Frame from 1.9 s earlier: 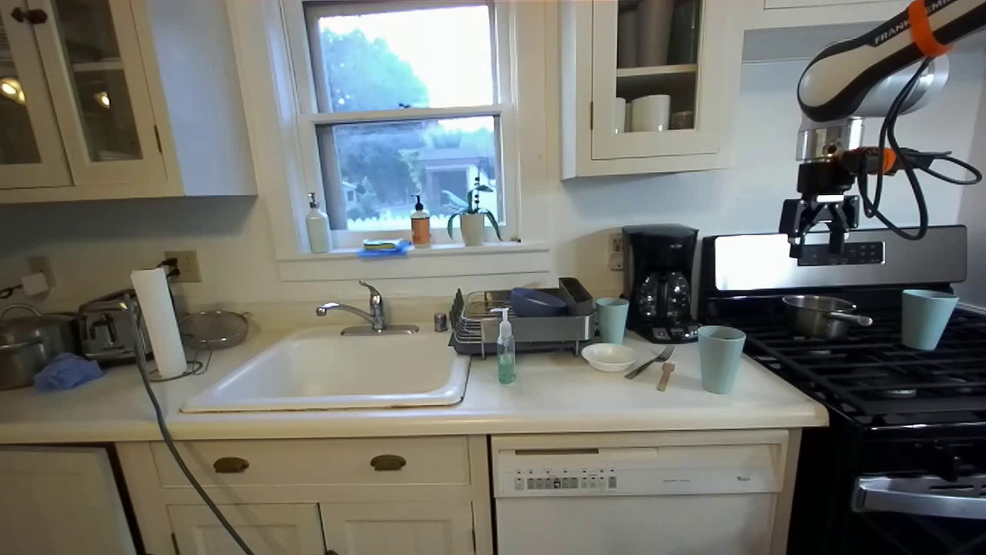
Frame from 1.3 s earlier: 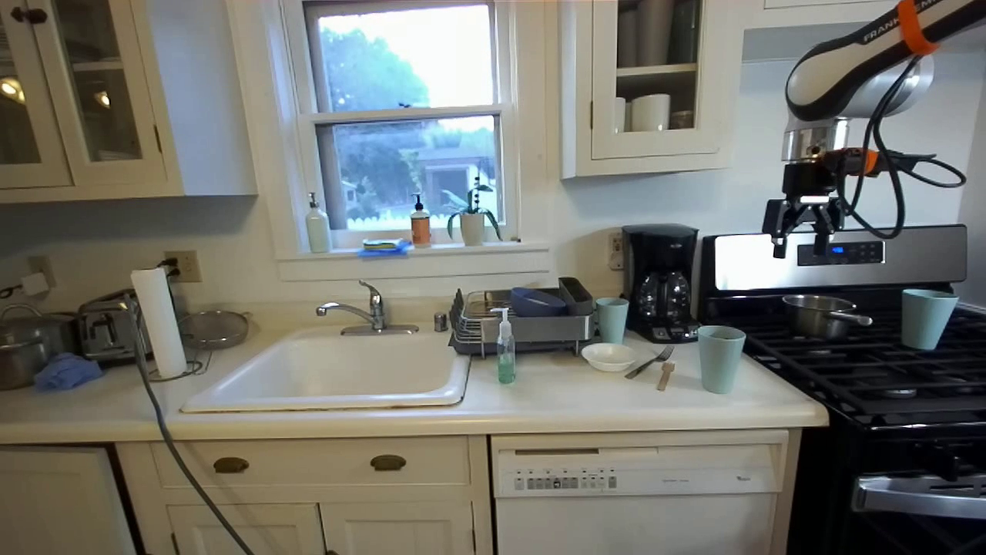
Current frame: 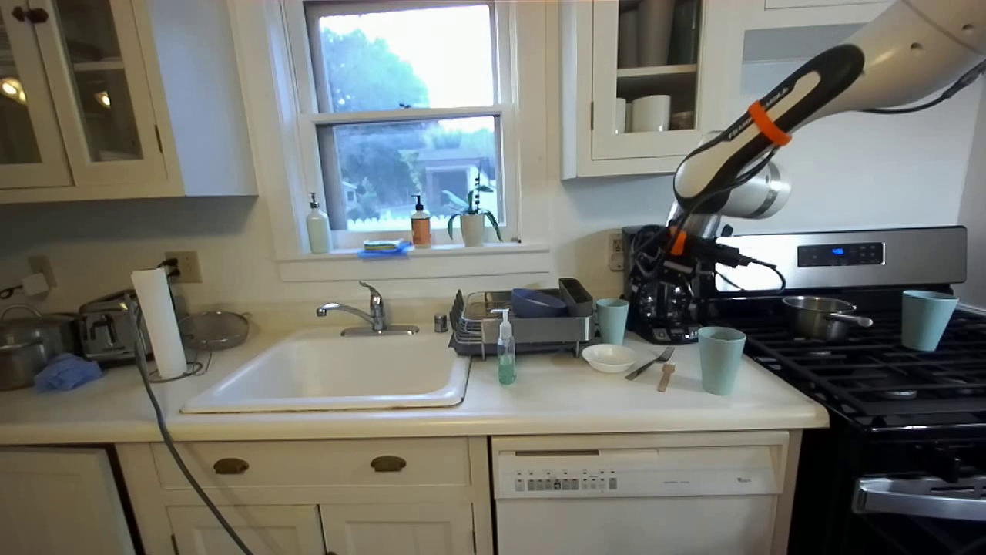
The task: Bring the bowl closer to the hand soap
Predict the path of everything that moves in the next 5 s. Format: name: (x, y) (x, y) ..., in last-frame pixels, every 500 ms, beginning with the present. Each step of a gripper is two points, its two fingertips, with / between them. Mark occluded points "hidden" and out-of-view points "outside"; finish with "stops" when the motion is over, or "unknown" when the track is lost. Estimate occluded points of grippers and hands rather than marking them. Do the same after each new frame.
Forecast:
small white bowl: (609, 358) (609, 358) (609, 358) (609, 358) (609, 358) (609, 358) (606, 357) (602, 355) (603, 355) (603, 359) (585, 362)
gripper: (680, 315)/(637, 301) (677, 325)/(635, 312) (665, 340)/(625, 323) (645, 363)/(611, 342) (631, 367)/(603, 343) (631, 370)/(607, 346) (628, 371)/(616, 358) (621, 366)/(619, 363) (622, 365)/(620, 363) (626, 368)/(624, 366) (612, 371)/(609, 369)

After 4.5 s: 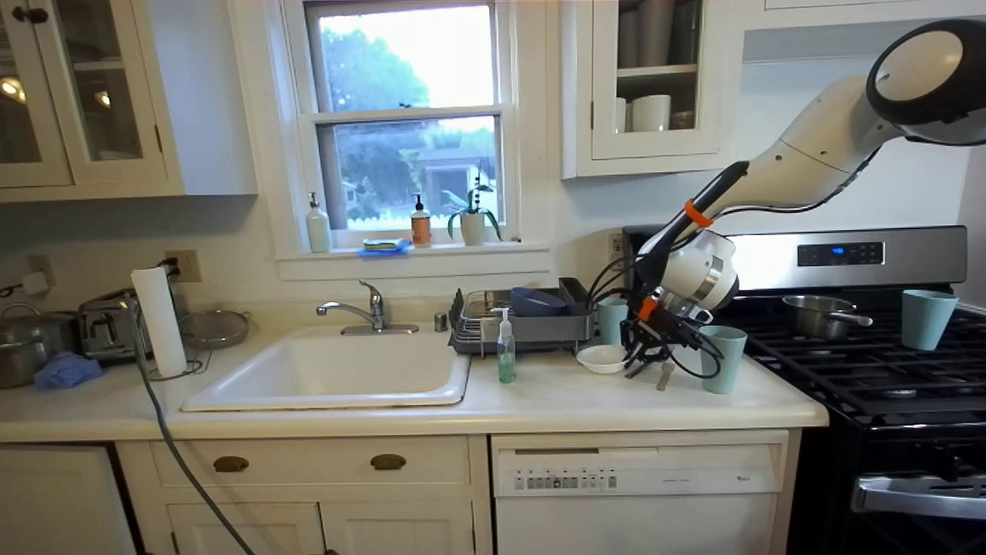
small white bowl: (604, 359) (587, 362) (572, 353) (562, 359) (556, 358) (552, 359) stops
gripper: (626, 368)/(623, 366) (614, 372)/(611, 370) (597, 363)/(594, 361) (586, 368)/(584, 366) (578, 371)/(576, 369) (571, 371)/(569, 368) (568, 377)/(566, 375) (570, 380)/(559, 366) (581, 361)/(557, 334) (635, 320)/(601, 300) (678, 263)/(639, 251)

